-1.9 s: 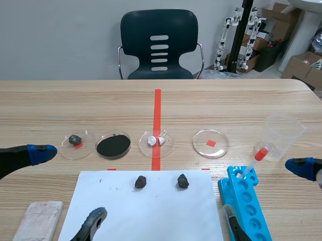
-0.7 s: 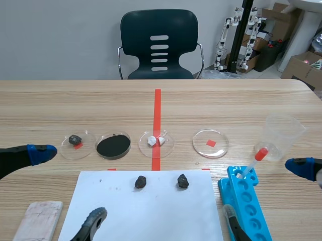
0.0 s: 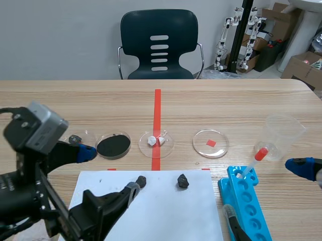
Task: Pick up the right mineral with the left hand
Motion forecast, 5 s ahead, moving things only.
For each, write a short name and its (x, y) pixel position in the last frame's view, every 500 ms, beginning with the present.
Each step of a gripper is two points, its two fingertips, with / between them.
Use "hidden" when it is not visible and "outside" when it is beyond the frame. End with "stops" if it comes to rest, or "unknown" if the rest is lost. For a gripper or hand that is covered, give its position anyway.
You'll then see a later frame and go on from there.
robot's left gripper: (95, 156)/(132, 183) (103, 142)/(148, 151) (130, 162)/(173, 170) (147, 169)/(189, 178) (150, 164)/(190, 174) (159, 166)/(197, 183) (156, 169)/(194, 185) (161, 173)/(200, 188) (165, 169)/(203, 183) (170, 167)/(208, 184) (171, 169)/(209, 188)

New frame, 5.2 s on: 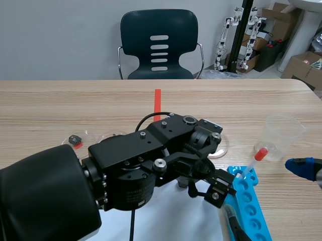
dark angular mineral: (183, 181) hidden hidden hidden hidden hidden (117, 135) (87, 146) (68, 163) (64, 171) (64, 171)
robot's left gripper: (176, 172)/(205, 186) (171, 178)/(195, 188) (178, 180)/(188, 184) (177, 178)/(185, 181) (175, 166)/(183, 168) (146, 131)/(155, 133) (112, 129)/(121, 134) (88, 149)/(97, 157) (60, 161)/(70, 170) (63, 167)/(73, 177) (63, 167)/(73, 177)

